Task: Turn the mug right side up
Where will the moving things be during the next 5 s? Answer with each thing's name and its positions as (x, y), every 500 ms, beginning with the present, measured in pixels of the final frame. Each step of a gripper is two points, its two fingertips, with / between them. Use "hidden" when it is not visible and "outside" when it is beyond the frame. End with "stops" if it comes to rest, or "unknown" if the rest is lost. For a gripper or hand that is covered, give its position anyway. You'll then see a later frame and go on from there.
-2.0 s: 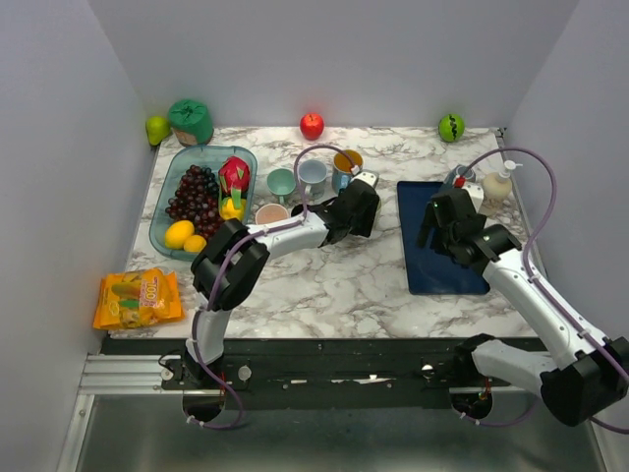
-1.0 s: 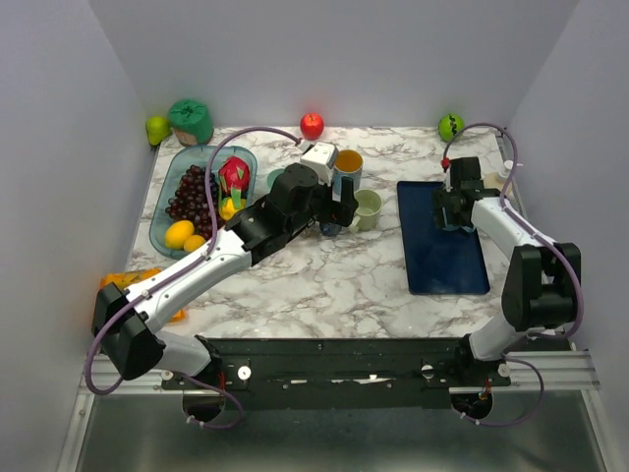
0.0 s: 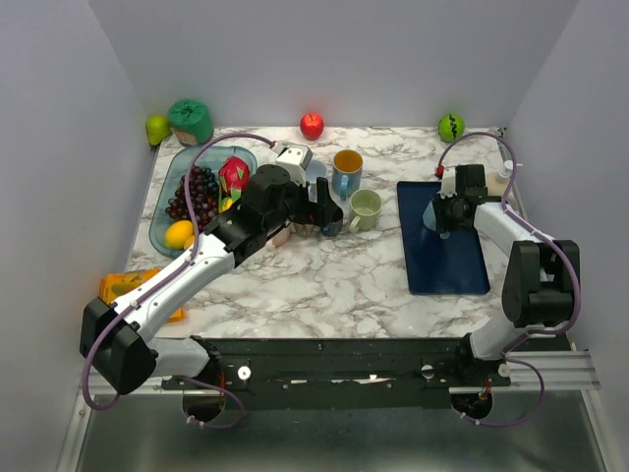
light blue faceted mug: (438, 214) (438, 209) (436, 205) (431, 198) (415, 180) (399, 162) (398, 149) (399, 146) (400, 152) (348, 196) (295, 243)
robot's left gripper: (306, 198)/(336, 205) (305, 197)/(335, 204) (307, 197)/(337, 204) (311, 199)/(340, 206) (319, 197)/(346, 204) (365, 189)/(381, 199) (382, 180)/(385, 183) (386, 173)/(387, 173) (383, 175)/(385, 176) (326, 202)/(329, 202) (274, 261)/(277, 261)
robot's right gripper: (438, 228)/(449, 226) (447, 221)/(451, 220) (445, 220)/(448, 220) (437, 212)/(441, 213) (429, 199)/(431, 200) (402, 180)/(403, 180) (395, 173)/(395, 172) (387, 177)/(387, 176) (386, 182)/(389, 181) (387, 207)/(405, 207) (399, 216)/(425, 222)

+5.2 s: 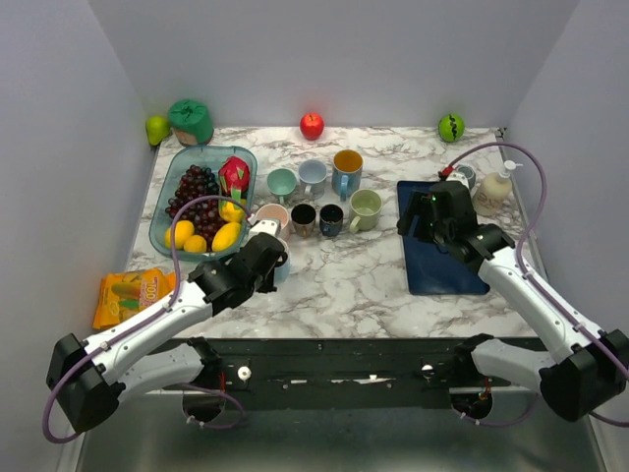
grey faceted mug: (458, 185) (458, 185) (458, 185) (457, 187) (455, 188) (449, 188) (442, 187) (442, 188) (427, 174) (404, 154) (399, 148)
robot's left gripper: (269, 276)/(272, 276) (265, 282)/(269, 282) (248, 270)/(280, 269) (246, 229)/(282, 228) (268, 215)/(303, 218) (271, 212)/(305, 215) (270, 213)/(304, 216) (273, 213)/(306, 216) (293, 209)/(323, 214) (347, 197)/(367, 209) (379, 172)/(389, 187)
robot's right gripper: (400, 223)/(427, 229) (406, 228)/(434, 233) (419, 220)/(448, 226) (445, 208)/(473, 211) (450, 194)/(477, 190) (443, 197)/(459, 196) (447, 199)/(448, 199) (447, 203)/(447, 203) (435, 189)/(435, 189) (399, 179)/(399, 179) (398, 175)/(398, 175)

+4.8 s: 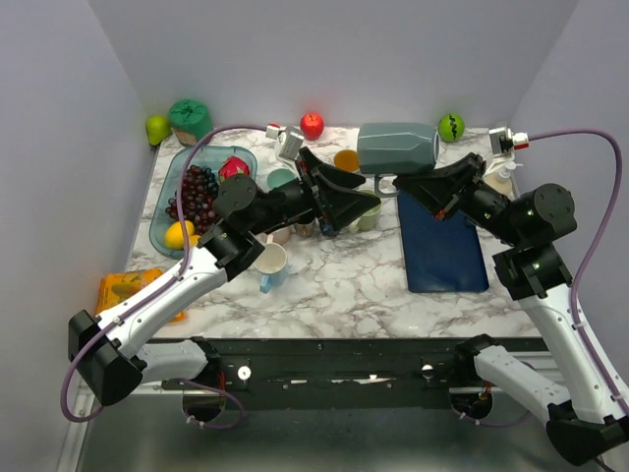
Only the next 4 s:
grey faceted mug: (397, 150) (401, 146) (404, 145) (386, 169) (340, 236) (321, 257) hidden hidden (318, 259)
robot's left gripper: (367, 179)/(380, 197) (387, 172)/(391, 179) (396, 175)/(396, 175) (371, 189)/(372, 190) (323, 260)/(325, 261) (307, 276)/(310, 276) (300, 271)/(321, 279) (302, 244)/(335, 255) (270, 208)/(307, 220)
robot's right gripper: (398, 176)/(398, 176) (398, 175)/(398, 175) (399, 175)/(399, 175) (397, 212)/(410, 204) (418, 231)/(440, 236) (413, 241)/(437, 249) (412, 245)/(437, 254) (413, 237)/(442, 247) (433, 226)/(464, 236)

